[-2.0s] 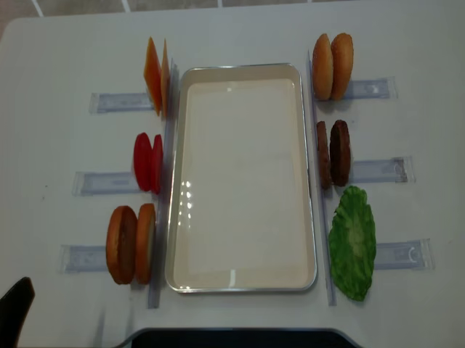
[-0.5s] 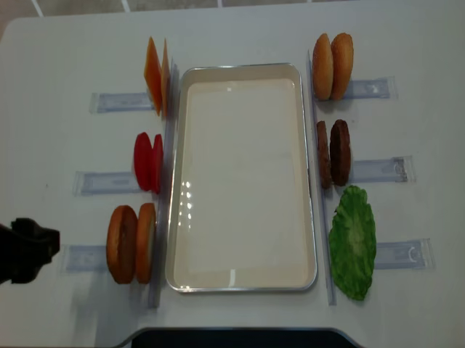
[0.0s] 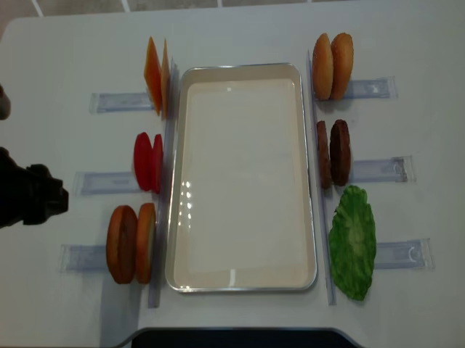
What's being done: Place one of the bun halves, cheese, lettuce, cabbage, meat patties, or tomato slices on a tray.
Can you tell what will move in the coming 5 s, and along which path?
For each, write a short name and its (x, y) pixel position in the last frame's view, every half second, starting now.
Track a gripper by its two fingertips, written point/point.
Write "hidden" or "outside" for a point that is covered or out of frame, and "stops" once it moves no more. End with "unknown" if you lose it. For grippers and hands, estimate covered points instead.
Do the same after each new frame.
flat bun half: (146, 244) (146, 244) (146, 244) (146, 244) (146, 244) (146, 244) (146, 244) (145, 243) (142, 242) (157, 215) (207, 206)
black robot gripper: (67, 203)/(51, 209) (70, 199)/(49, 203) (76, 205)/(53, 210) (102, 212)/(76, 216) (135, 219)/(113, 223) (152, 226)/(129, 229) (154, 229)/(133, 231) (151, 230)/(136, 231) (147, 231)/(136, 231) (158, 200)/(147, 204) (205, 193)/(195, 199)

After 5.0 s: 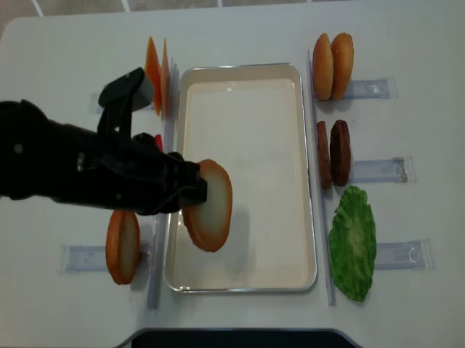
flat bun half: (207, 206) (232, 217) (252, 220) (256, 220) (254, 222) (251, 223) (246, 224) (242, 228) stops
black robot gripper: (205, 193)/(195, 199) (229, 203)/(220, 209) (250, 207)/(241, 213) (254, 208)/(245, 213) (252, 210)/(243, 215) (252, 210)/(238, 217) (252, 212)/(231, 220) (247, 216)/(224, 224) (234, 205)/(213, 212) (218, 184)/(198, 189) (167, 161)/(149, 164)

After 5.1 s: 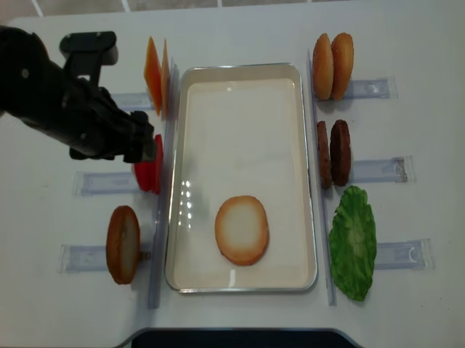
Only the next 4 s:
black robot gripper: (153, 155)/(135, 157) (89, 158)/(71, 159) (62, 165)/(42, 169) (37, 174)/(14, 189) (35, 228)/(16, 257) (33, 268)/(28, 291) (33, 281)/(37, 295) (32, 283)/(36, 297) (30, 283)/(35, 297)

